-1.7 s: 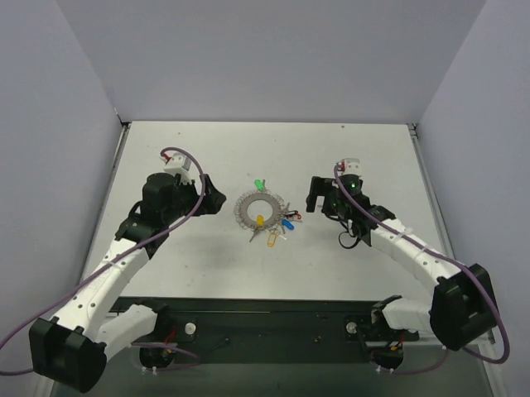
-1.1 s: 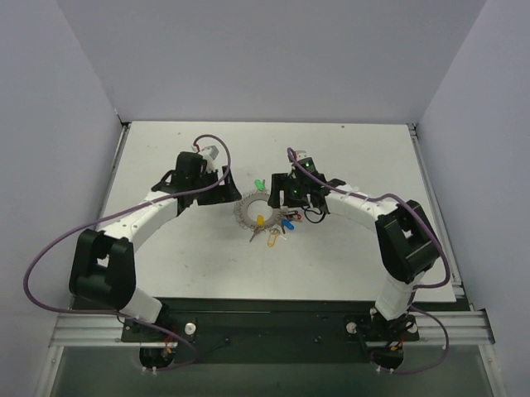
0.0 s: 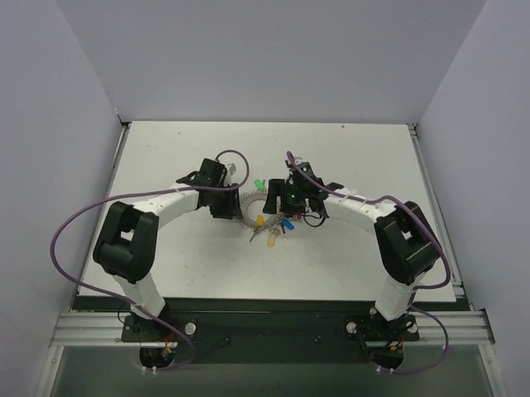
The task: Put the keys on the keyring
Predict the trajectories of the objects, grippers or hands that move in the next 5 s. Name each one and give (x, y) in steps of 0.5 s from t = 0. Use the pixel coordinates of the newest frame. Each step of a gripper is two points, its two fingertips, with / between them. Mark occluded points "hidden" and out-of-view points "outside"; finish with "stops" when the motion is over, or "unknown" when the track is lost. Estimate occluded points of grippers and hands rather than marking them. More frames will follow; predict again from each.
metal keyring disc with tagged keys: (259, 210) (260, 210) (261, 210) (260, 208) (254, 215) (251, 231) (260, 241) (267, 238) (261, 238) (261, 242) (269, 245)
key with black tag: (290, 213) hidden hidden hidden hidden (267, 249) hidden hidden hidden (244, 270) hidden
robot's left gripper: (232, 218)/(242, 217) (237, 221)/(245, 221) (237, 222)/(245, 222) (241, 219)/(241, 219) (241, 199)/(241, 199) (250, 213)/(250, 213) (257, 224)/(257, 224) (259, 226)/(259, 226) (259, 226)/(259, 226) (259, 214)/(257, 239) (264, 209)/(264, 224)
robot's right gripper: (266, 210)/(281, 209) (270, 209)/(285, 208) (272, 213)/(287, 213) (272, 213)/(287, 212) (275, 200)/(289, 195) (278, 207)/(285, 195) (264, 221)/(265, 214) (261, 221)/(261, 219) (260, 222)/(260, 222) (262, 223)/(262, 223) (264, 228)/(264, 228)

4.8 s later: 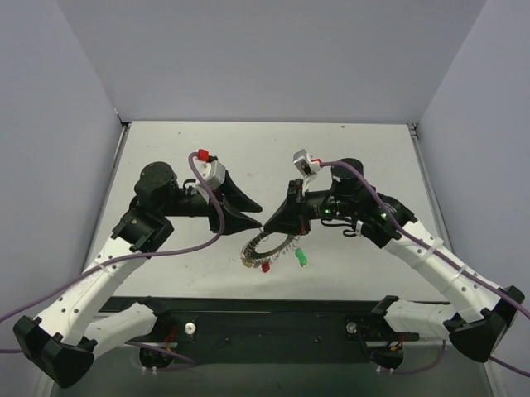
metal keyring disc with tagged keys: (270, 245) (268, 247) (267, 248) (271, 247) (263, 242) (263, 234) (261, 233) (263, 229) (267, 229) (265, 234) (268, 238)
robot's left gripper: (261, 208)/(261, 224) (264, 217)/(263, 229) (266, 228)/(265, 233) (269, 227)/(269, 227) (261, 226)/(261, 226) (260, 219)/(260, 219) (260, 215)/(260, 215) (262, 213)/(262, 213) stops
robot's right gripper: (263, 226)/(263, 226) (264, 228)/(264, 228) (265, 229)/(265, 229) (270, 222)/(270, 222) (285, 206)/(298, 187) (274, 214)/(277, 206) (271, 228)/(274, 209) (270, 223)/(274, 205) (264, 216)/(266, 205) (264, 212)/(264, 212) (268, 219)/(268, 219)

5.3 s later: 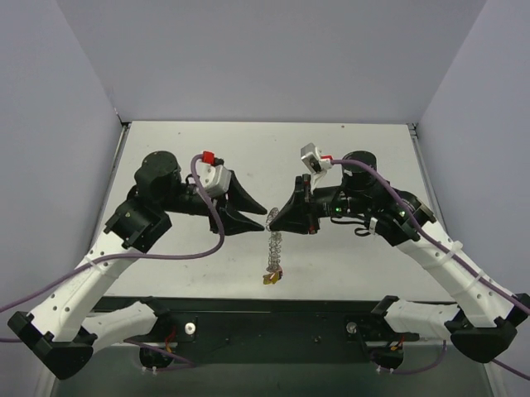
metal keyring disc with tagged keys: (274, 241) (274, 244) (273, 246) (274, 245) (277, 236) (278, 231) (282, 228) (281, 228) (278, 230) (281, 222) (281, 223)
robot's left gripper: (266, 211)/(264, 227) (268, 222)/(266, 233) (271, 227)/(270, 235) (276, 232)/(276, 232) (276, 226)/(276, 226) (272, 219)/(272, 219) stops
robot's right gripper: (269, 224)/(269, 224) (271, 224)/(271, 224) (270, 225)/(270, 225) (271, 226)/(271, 225) (277, 230)/(283, 205) (275, 221)/(278, 208) (274, 217)/(276, 208) (271, 214)/(272, 210) (281, 224)/(289, 196) (272, 215)/(273, 209) (273, 210)/(273, 210)

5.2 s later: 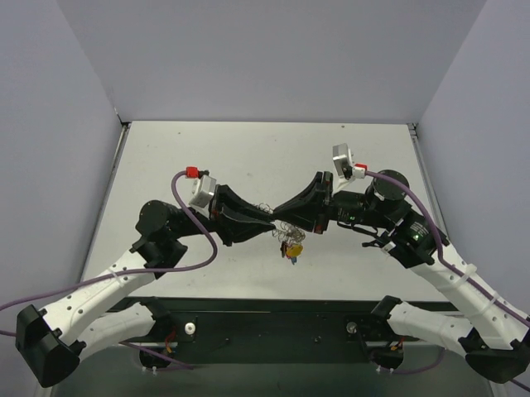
metal keyring disc with tagged keys: (281, 224) (279, 226) (283, 228) (283, 227) (280, 222) (273, 219) (263, 238) (258, 252) (254, 261) (250, 250) (253, 220)
robot's left gripper: (275, 217)/(274, 225) (272, 216)/(272, 232) (273, 216)/(273, 225) (276, 217)/(276, 217) (276, 206)/(276, 206) (269, 202)/(269, 202) (263, 225)/(263, 225) (246, 248)/(246, 248) (253, 256)/(253, 256) (248, 249)/(248, 249) (248, 202)/(248, 202)
robot's right gripper: (273, 212)/(273, 211) (273, 212)/(273, 212) (273, 214)/(273, 214) (275, 214)/(275, 214) (276, 230)/(283, 203) (288, 220)/(299, 192) (295, 212)/(308, 186) (292, 199)/(306, 178) (294, 189)/(308, 174) (290, 190)/(304, 176) (294, 209)/(308, 190)

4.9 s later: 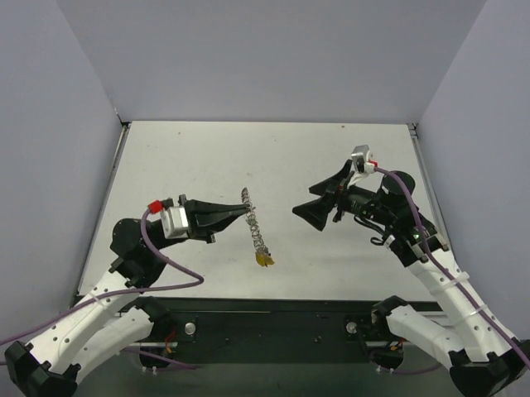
metal keyring disc with tagged keys: (253, 222) (249, 206) (248, 211) stops
robot's left gripper: (248, 206)/(248, 206) (246, 191)/(246, 191) (247, 197)/(247, 197) (240, 196)/(240, 196) stops
robot's right gripper: (294, 207)/(308, 188) (297, 210)/(315, 195) (306, 194)/(330, 191) (323, 187)/(341, 191) (326, 198)/(337, 200) (327, 202)/(335, 204) (330, 202)/(330, 202) (323, 197)/(323, 197) (321, 195)/(332, 197) (323, 201)/(333, 202) (322, 195)/(331, 197)

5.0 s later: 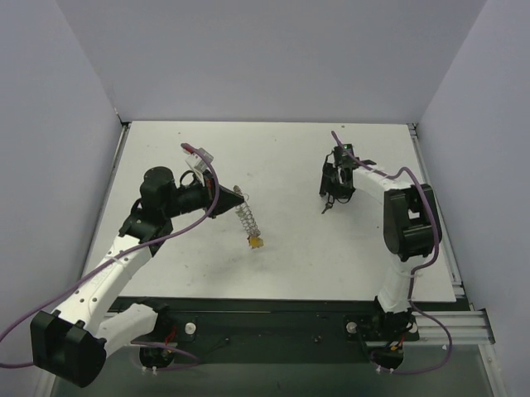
key with black tag: (329, 204) (327, 204) (323, 212) (323, 212) (323, 210) (315, 213) (315, 217) (315, 217) (314, 216) (313, 212) (305, 202)
robot's right gripper: (322, 195)/(331, 196) (325, 196)/(325, 196) (319, 204)/(319, 204) (312, 199)/(322, 200) (313, 208)/(323, 209) (313, 209)/(315, 209) (305, 212)/(315, 212) (309, 213)/(317, 213) (311, 214)/(315, 214) (315, 213)/(315, 213) (309, 197)/(309, 197)

